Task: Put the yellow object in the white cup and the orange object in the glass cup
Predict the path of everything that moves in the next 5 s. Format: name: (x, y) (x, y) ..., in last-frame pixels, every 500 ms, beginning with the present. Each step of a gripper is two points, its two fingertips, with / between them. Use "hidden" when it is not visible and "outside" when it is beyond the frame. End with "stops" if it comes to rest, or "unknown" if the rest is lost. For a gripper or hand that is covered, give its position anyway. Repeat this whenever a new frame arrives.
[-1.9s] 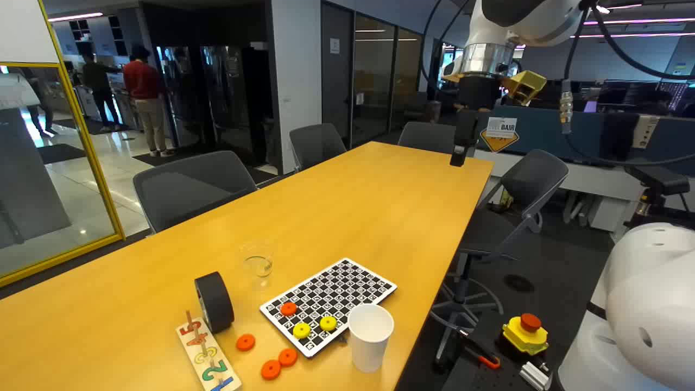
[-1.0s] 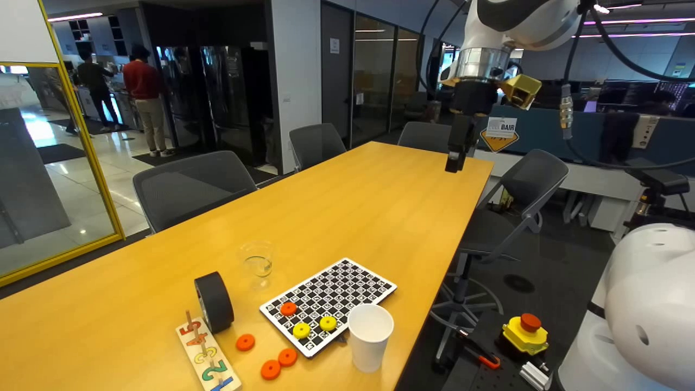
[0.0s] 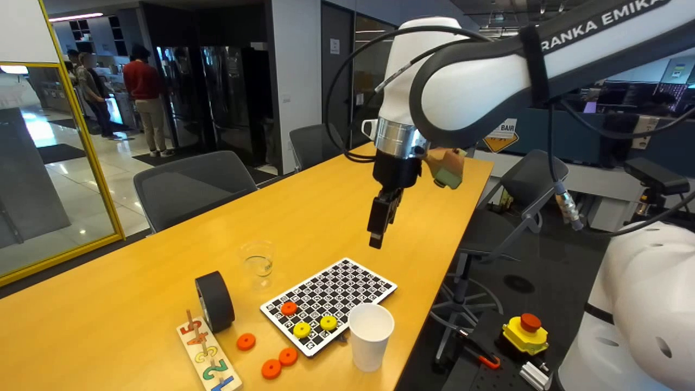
yellow ring: (328, 324) (328, 324) (328, 324) (328, 324) (328, 324) (328, 324) (328, 324) (329, 322) (334, 312) (339, 303) (349, 300)
gripper: (389, 221)/(377, 244) (358, 248)/(348, 276) (343, 271)/(336, 301) (332, 289)/(324, 320) (333, 302)/(326, 333) (334, 306)/(328, 336) (333, 305)/(327, 334) (329, 311)/(325, 328) (328, 312)/(325, 325) (333, 305)/(328, 317) (352, 287)/(348, 301)

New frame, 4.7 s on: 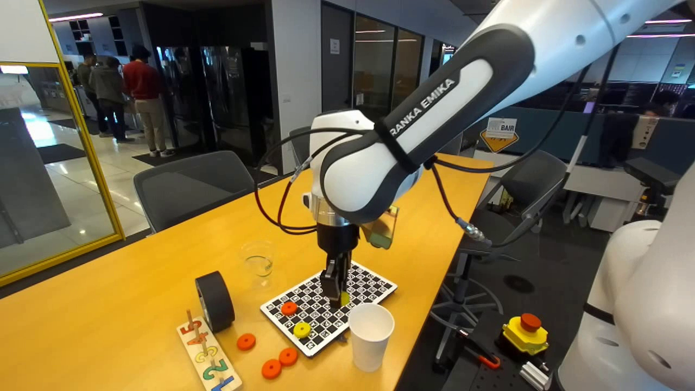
yellow ring: (341, 299) (357, 301) (372, 303) (373, 320) hidden hidden hidden hidden hidden hidden hidden
gripper: (341, 293)/(336, 306) (360, 290)/(357, 304) (370, 297)/(367, 310) (374, 308)/(369, 322) (369, 294)/(359, 322) (335, 284)/(323, 313) (315, 299)/(301, 330) (316, 315)/(304, 348) (313, 320)/(301, 354) (309, 320)/(297, 353) (308, 321)/(298, 347)

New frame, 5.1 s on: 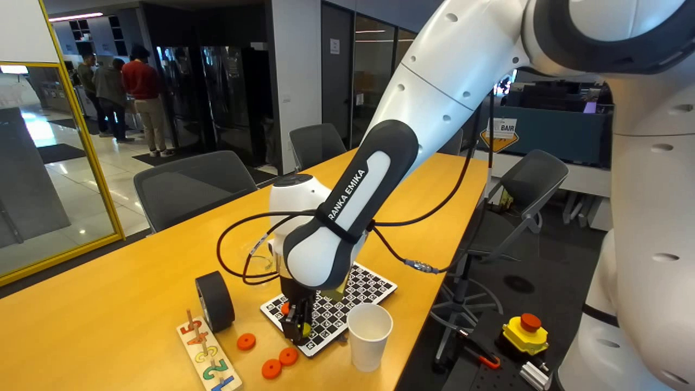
yellow ring: (302, 330) (302, 329) (311, 320) (334, 314) (357, 308) (372, 304) hidden hidden hidden hidden hidden
gripper: (307, 323)/(299, 344) (305, 324)/(299, 338) (313, 316)/(307, 329) (338, 294)/(332, 308) (366, 295)/(362, 309) (374, 298)/(370, 312) (372, 288)/(366, 318) (344, 302)/(351, 340) (308, 326)/(331, 366) (277, 348)/(308, 380) (273, 351)/(303, 375)

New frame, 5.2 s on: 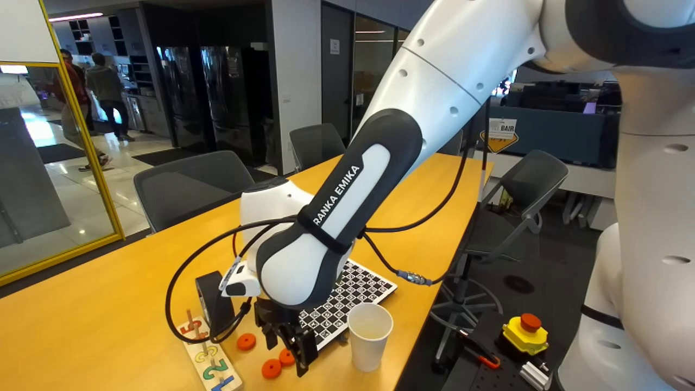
orange ring: (288, 356) (288, 356) (288, 356) (286, 355) (282, 352) (276, 334) (257, 278) (253, 250) (252, 244) (257, 252) (265, 283)
gripper: (273, 348)/(302, 371) (275, 344)/(303, 367) (277, 344)/(303, 367) (276, 346)/(298, 366) (277, 347)/(288, 358) (271, 332)/(282, 342) (254, 275)/(263, 285) (251, 245)/(259, 254) (250, 240)/(257, 248) (252, 238)/(261, 249) (248, 229)/(263, 245)

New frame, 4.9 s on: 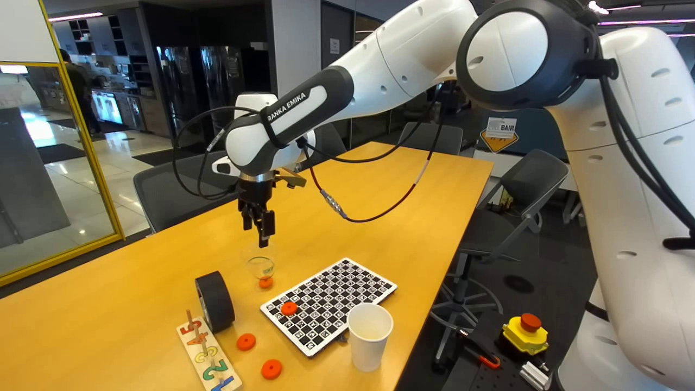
orange ring: (289, 308) (289, 308) (289, 308) (289, 308) (289, 308) (289, 308) (289, 308) (291, 304) (291, 300) (291, 281) (278, 256)
gripper: (249, 230)/(264, 246) (252, 235)/(270, 252) (280, 256)/(298, 275) (291, 277)/(296, 303) (299, 293)/(293, 321) (298, 297)/(288, 323) (295, 295)/(283, 319) (293, 298)/(285, 312) (292, 298)/(286, 308) (295, 278)/(288, 288) (279, 250)/(273, 260)

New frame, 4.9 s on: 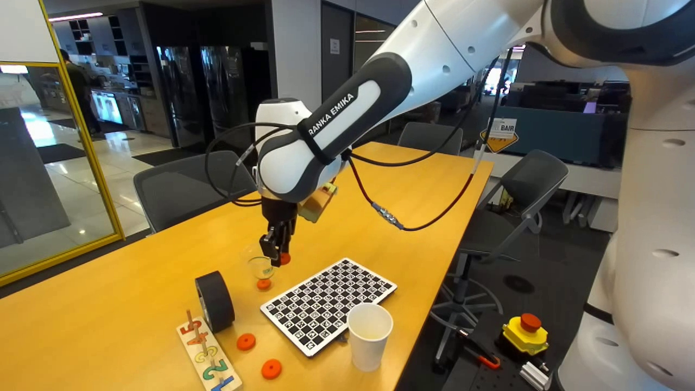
orange ring: (282, 258) (267, 247) (261, 250) (261, 267) (262, 280) (262, 281) hidden hidden hidden hidden hidden
gripper: (285, 255)/(278, 265) (267, 243)/(261, 253) (261, 246)/(255, 256) (263, 242)/(256, 255) (265, 237)/(254, 257) (270, 258)/(260, 281) (268, 301)/(261, 335) (262, 319)/(257, 357) (255, 321)/(252, 357) (249, 318)/(245, 353) (251, 316)/(246, 349)

